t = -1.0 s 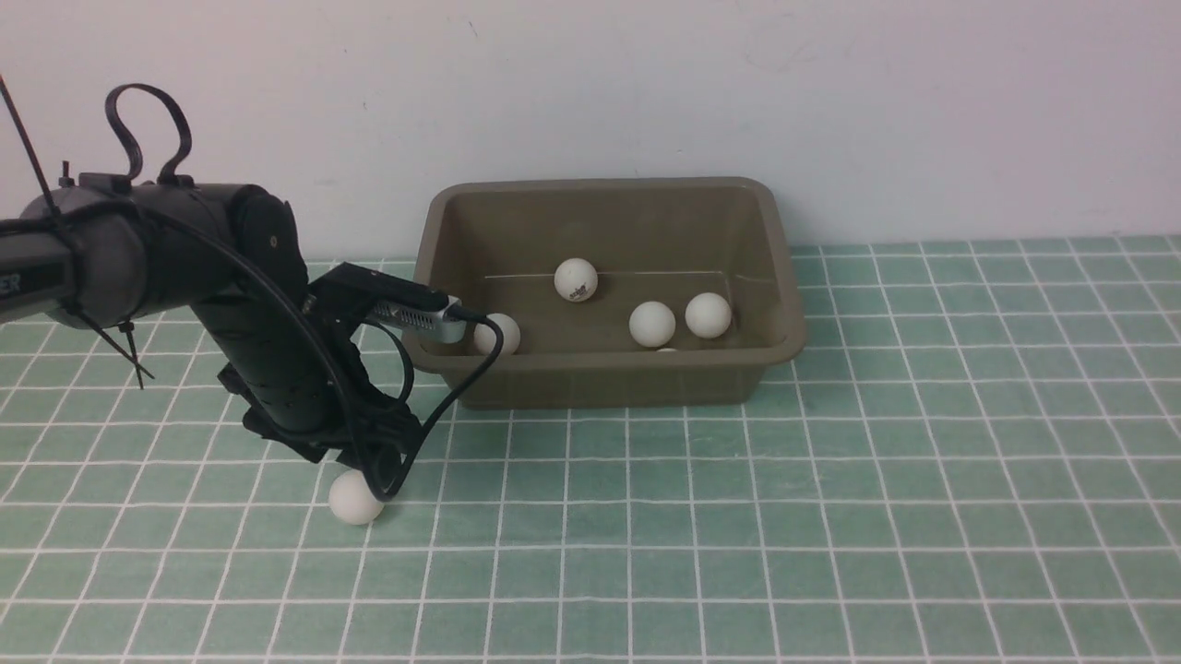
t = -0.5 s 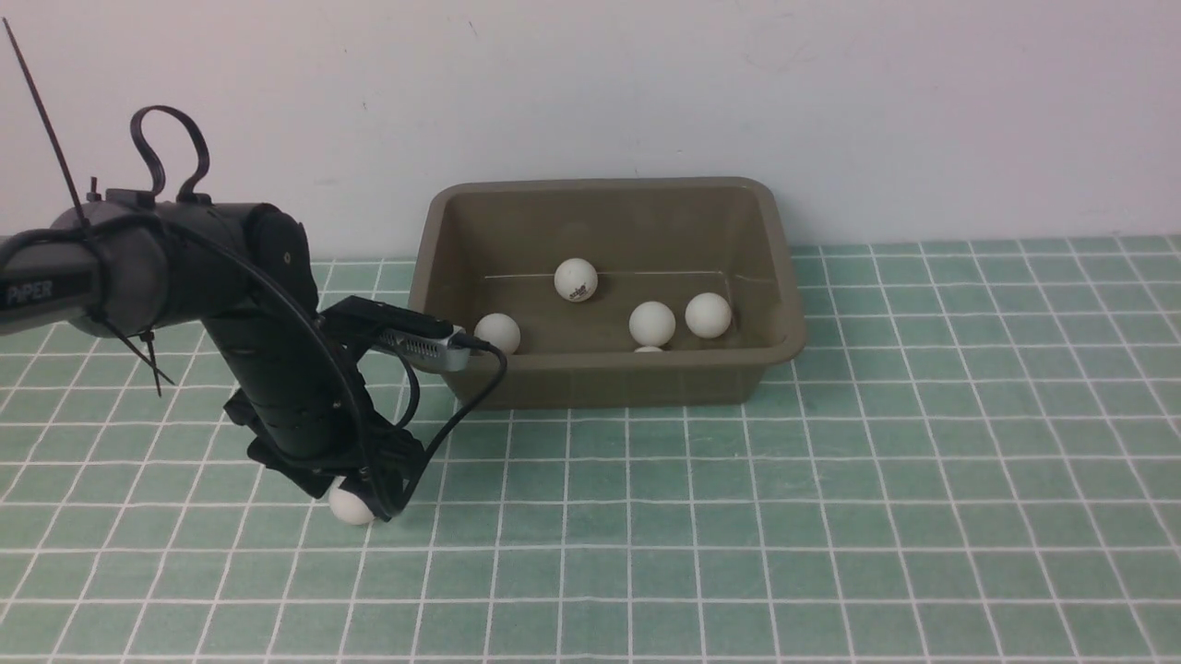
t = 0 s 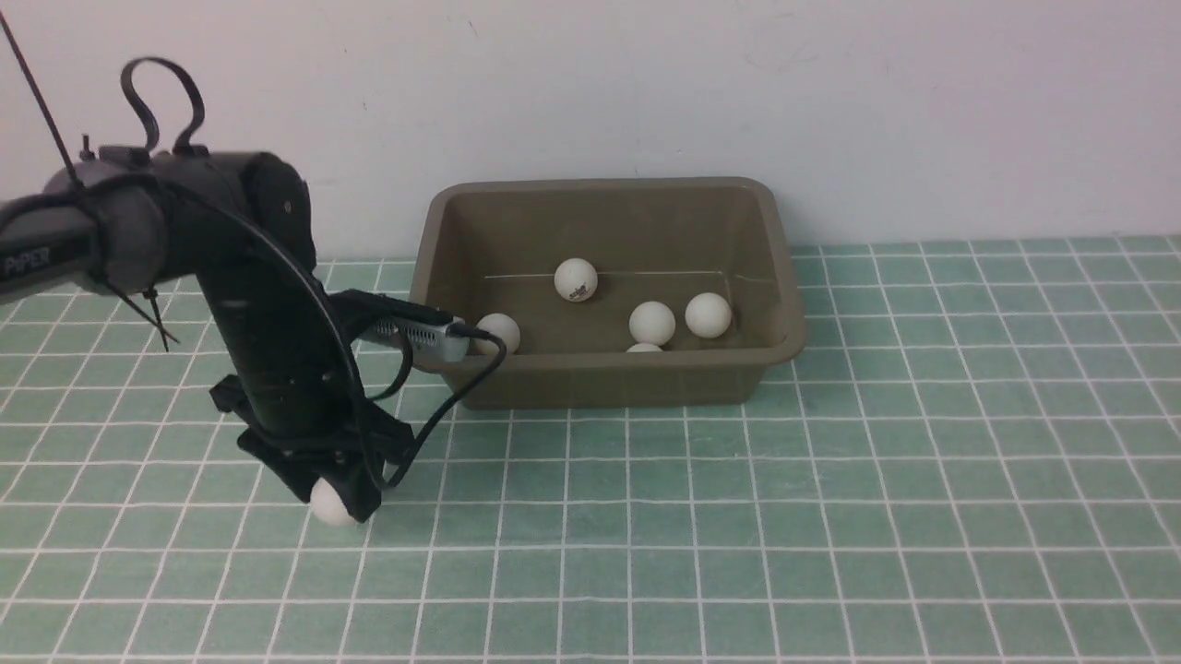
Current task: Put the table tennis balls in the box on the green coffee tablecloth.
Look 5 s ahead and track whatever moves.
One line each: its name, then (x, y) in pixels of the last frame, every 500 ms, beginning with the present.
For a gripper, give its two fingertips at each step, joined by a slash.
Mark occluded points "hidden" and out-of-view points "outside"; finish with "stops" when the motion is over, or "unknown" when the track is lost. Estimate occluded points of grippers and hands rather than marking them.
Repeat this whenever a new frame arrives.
white table tennis ball: (336, 498) (403, 287) (469, 265) (520, 293) (594, 349) (629, 367) stops
white table tennis ball: (496, 334) (496, 334) (496, 334) (495, 331) (489, 319) (493, 325) (495, 348) (489, 357) (489, 352) (493, 337) (498, 326)
white table tennis ball: (644, 363) (652, 365) (655, 363) (658, 363) (674, 363) stops
robot's left gripper: (321, 490)/(363, 505) (407, 258)/(450, 265) (470, 270)/(507, 279) (488, 266)/(531, 281) (460, 170)/(460, 170) (304, 196)/(304, 196) (246, 261)/(246, 261) outside outside outside (15, 611)/(15, 611)

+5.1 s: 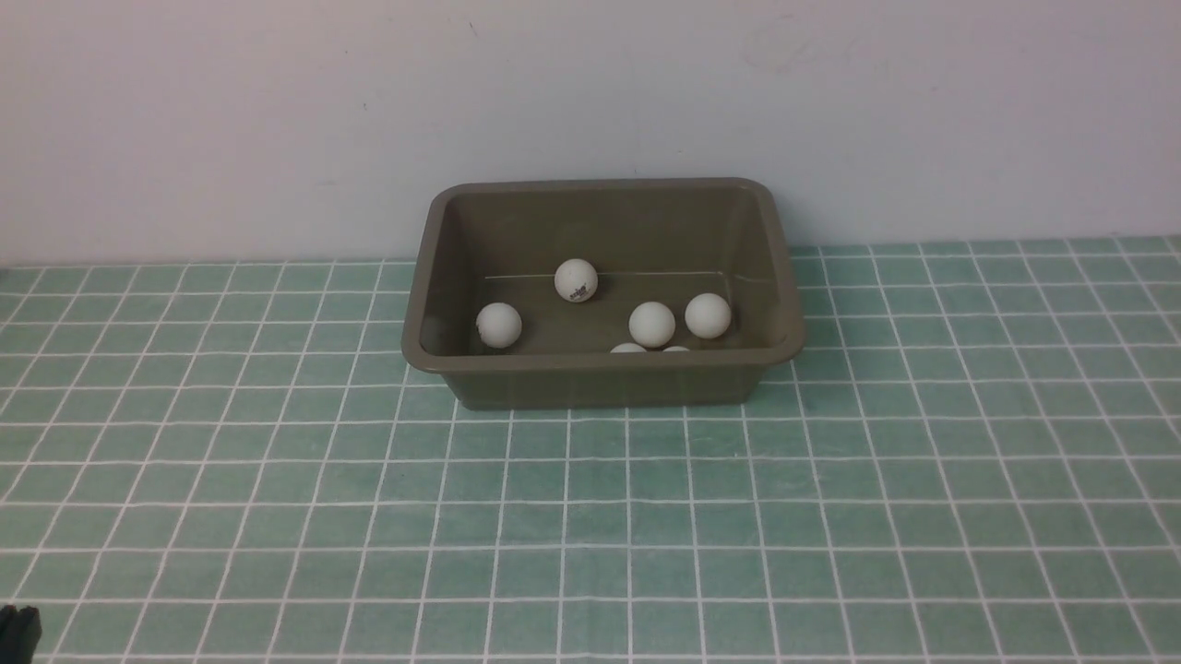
robot's left gripper: (22, 626)/(22, 626) outside stops
robot's right gripper: outside outside outside outside outside outside outside (1175, 654)/(1176, 654) stops

